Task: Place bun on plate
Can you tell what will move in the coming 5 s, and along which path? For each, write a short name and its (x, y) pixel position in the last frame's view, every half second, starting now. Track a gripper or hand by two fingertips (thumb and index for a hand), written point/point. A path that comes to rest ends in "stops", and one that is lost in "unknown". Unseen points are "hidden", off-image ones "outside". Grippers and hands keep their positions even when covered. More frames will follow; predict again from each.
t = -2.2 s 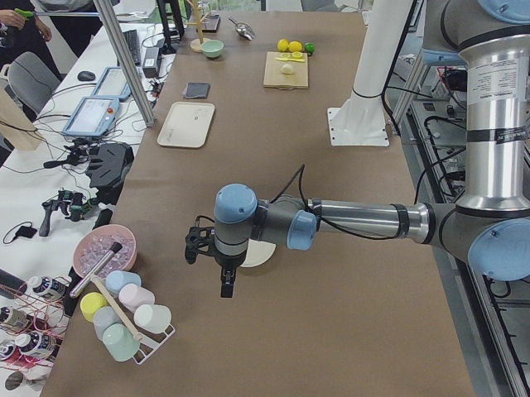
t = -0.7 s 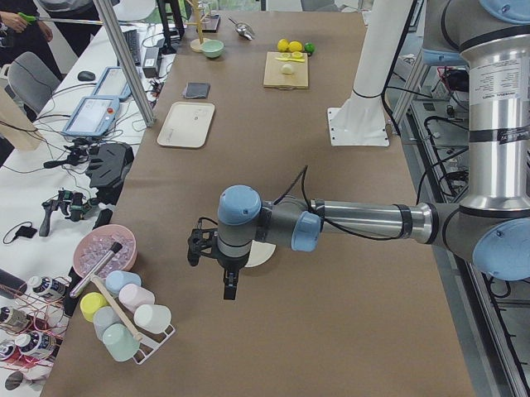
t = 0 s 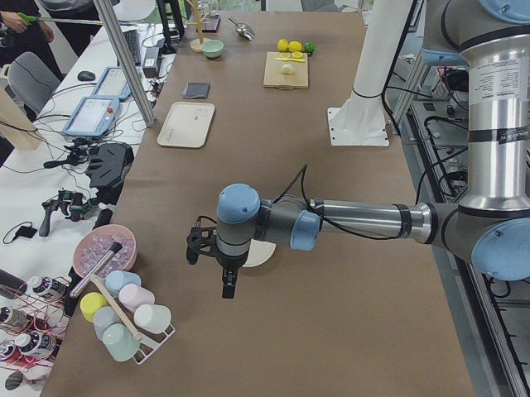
hand on the left: (27, 22)/(24, 31) (27, 23)/(24, 31) (27, 23)/(24, 31) (27, 23)/(24, 31) (27, 22)/(24, 31) (26, 21)/(23, 30) (25, 19)/(22, 28) (24, 15)/(21, 23) (23, 10)/(19, 18) (22, 8)/(19, 14) (22, 6)/(18, 12)
hand on the right: (45, 35)/(49, 43) outside outside outside outside outside (43, 22)/(52, 30) (45, 20)/(54, 27) (46, 18)/(56, 25) stops
robot's left gripper: (227, 294)/(230, 264) (225, 293)/(229, 263) (225, 292)/(228, 262) (223, 290)/(227, 260) (219, 286)/(224, 257) (211, 287)/(218, 258) (213, 287)/(217, 259) (226, 272)/(229, 247) (232, 268)/(234, 251) (234, 270)/(236, 254) (235, 271)/(237, 257)

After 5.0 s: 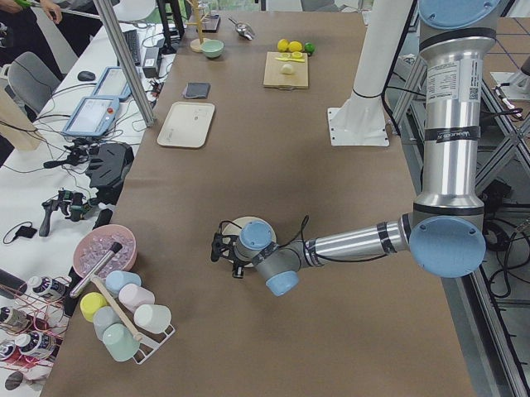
round cream plate: (249, 241) (248, 235) (246, 228) (227, 204) (218, 175) (217, 147) (236, 125) (254, 115) (257, 119) stops
robot's left gripper: (235, 271)/(237, 257) (240, 266)/(240, 264) (242, 254)/(242, 253) (223, 231)/(223, 230) (214, 198)/(214, 197) (218, 163)/(218, 162) (241, 141)/(241, 140) (259, 129)/(259, 129) (264, 135)/(263, 134) (263, 137)/(262, 129) (257, 137)/(253, 121)
robot's right gripper: (257, 4)/outside (257, 4)/outside (255, 3)/outside (252, 6)/(253, 1) (247, 25)/(247, 18) (251, 39)/(251, 33) (259, 39)/(259, 33) (262, 42)/(264, 36) (267, 49)/(269, 43) (271, 55)/(273, 48) (280, 64)/(282, 56)

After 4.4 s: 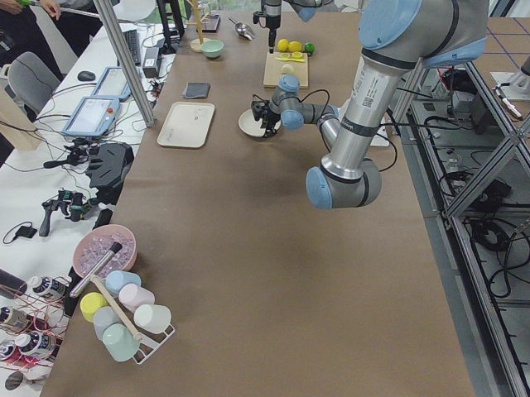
small pale bun: (287, 69) (287, 69) (287, 69) (287, 69) (280, 76) (272, 84) (265, 93) (263, 106) (261, 118) (260, 122) (260, 123)
robot's left gripper: (264, 137)/(263, 131) (258, 137)/(254, 121) (255, 137)/(251, 121) (254, 138)/(250, 121) (242, 137)/(239, 120) (213, 150)/(213, 132) (185, 178)/(190, 159) (178, 197)/(181, 178) (178, 205)/(181, 185) (178, 205)/(181, 186) (180, 209)/(183, 190)
robot's right gripper: (270, 54)/(272, 47) (279, 63)/(280, 55) (285, 70)/(287, 62) (286, 73)/(287, 67) (281, 72)/(281, 70) (273, 78)/(273, 77) (263, 97)/(264, 96) (257, 113)/(257, 111) (259, 121)/(259, 120) (260, 123)/(260, 118) (258, 119)/(259, 109)

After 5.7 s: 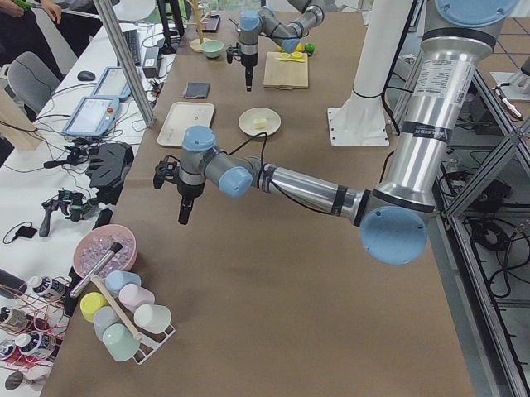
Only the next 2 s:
robot's left gripper: (183, 223)/(189, 202) (184, 262)/(195, 237) (208, 281)/(215, 252) (214, 285)/(221, 256) (213, 284)/(220, 254)
robot's right gripper: (248, 92)/(249, 81) (254, 45)/(252, 36) (263, 13)/(261, 6) (270, 5)/outside (271, 5)/outside

